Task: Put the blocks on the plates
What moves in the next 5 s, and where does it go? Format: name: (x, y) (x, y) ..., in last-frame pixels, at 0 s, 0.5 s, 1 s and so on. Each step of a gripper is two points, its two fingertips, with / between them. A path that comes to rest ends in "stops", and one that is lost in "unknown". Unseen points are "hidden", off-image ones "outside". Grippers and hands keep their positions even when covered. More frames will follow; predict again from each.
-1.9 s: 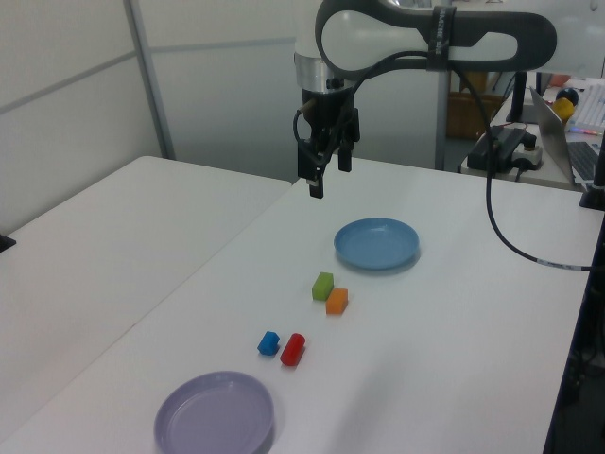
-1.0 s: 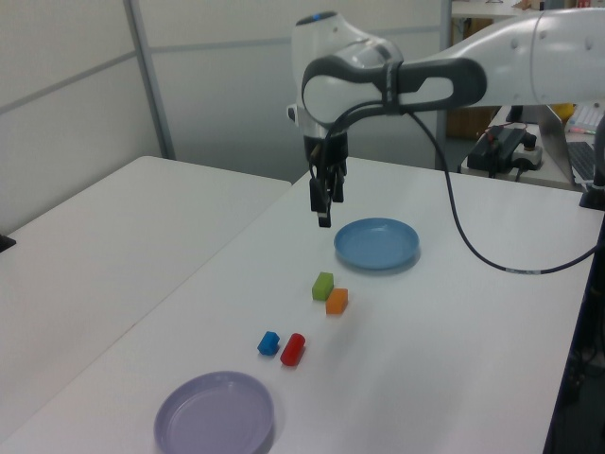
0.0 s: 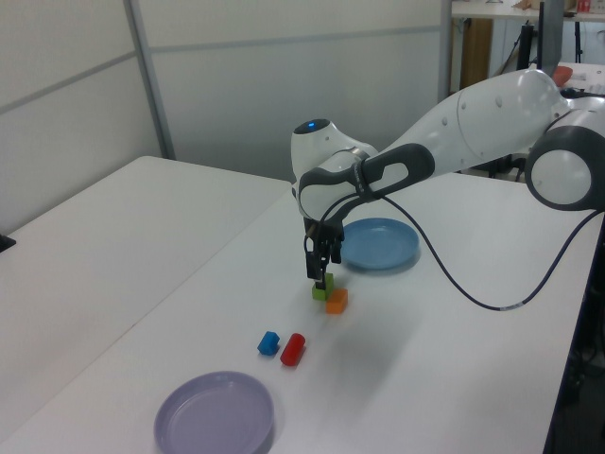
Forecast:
green block: (323, 287) (324, 287) (327, 261) (376, 234) (378, 244) (381, 252) stops
orange block: (337, 302) (337, 302) (337, 302) (337, 302) (337, 302) (337, 302) (337, 302) (337, 301) (337, 300) (345, 261) (351, 244)
gripper: (337, 263)/(323, 287) (335, 278)/(324, 297) (339, 256)/(328, 272) (387, 230)/(376, 244) (387, 237)/(377, 252) (385, 233)/(370, 253) (362, 252)/(349, 272) (345, 286)/(332, 310) (344, 292)/(336, 307) (346, 253)/(337, 266) (361, 238)/(351, 249)

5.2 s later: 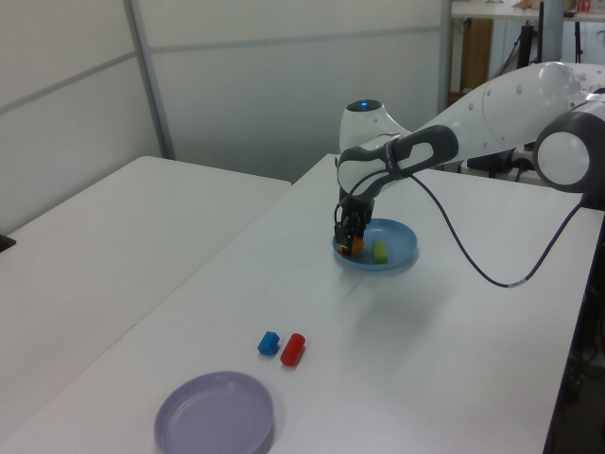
blue block: (268, 343) (268, 343) (268, 343) (268, 343) (268, 343) (265, 340) (254, 330) (230, 364) (230, 391) (232, 396) (232, 396)
gripper: (359, 241)/(349, 252) (358, 230)/(342, 247) (313, 256)/(291, 276) (292, 296)/(270, 321) (284, 322)/(264, 348) (277, 332)/(268, 344) (268, 323)/(259, 335) (233, 348)/(223, 363) (240, 367)/(227, 389) (264, 335)/(246, 365) (298, 307)/(285, 334)

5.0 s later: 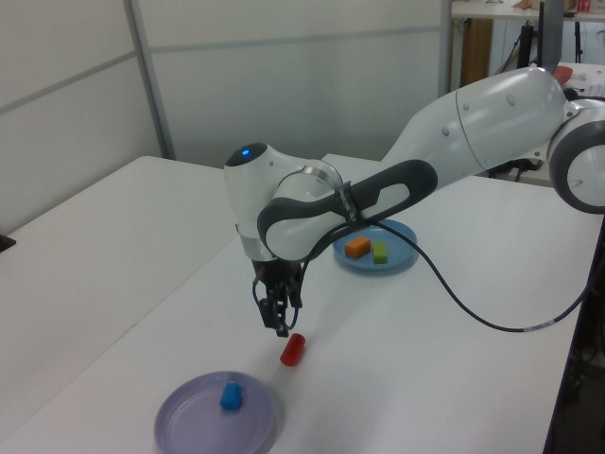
red cylinder block: (293, 350) (293, 350) (290, 350) (292, 350) (303, 353) (309, 355) (306, 351) (280, 335) (247, 373) (239, 407) (246, 414)
gripper: (298, 307)/(285, 334) (309, 323)/(298, 353) (308, 335)/(301, 358) (311, 322)/(302, 348) (316, 318)/(294, 349) (314, 335)/(296, 366) (315, 345)/(302, 370) (286, 319)/(270, 342) (235, 377)/(219, 404) (238, 388)/(224, 417) (242, 371)/(221, 412)

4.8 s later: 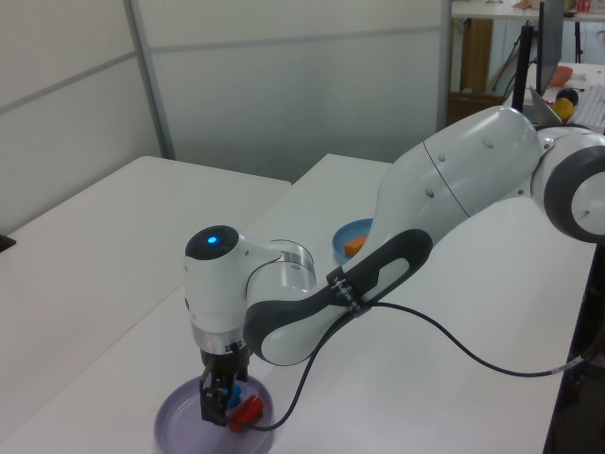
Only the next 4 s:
gripper: (240, 381)/(221, 420) (264, 319)/(240, 357) (309, 231)/(279, 262) (348, 181)/(317, 206) (362, 184)/(330, 209) (365, 191)/(335, 217) (366, 198)/(337, 221) (381, 171)/(360, 194) (381, 172)/(358, 193)

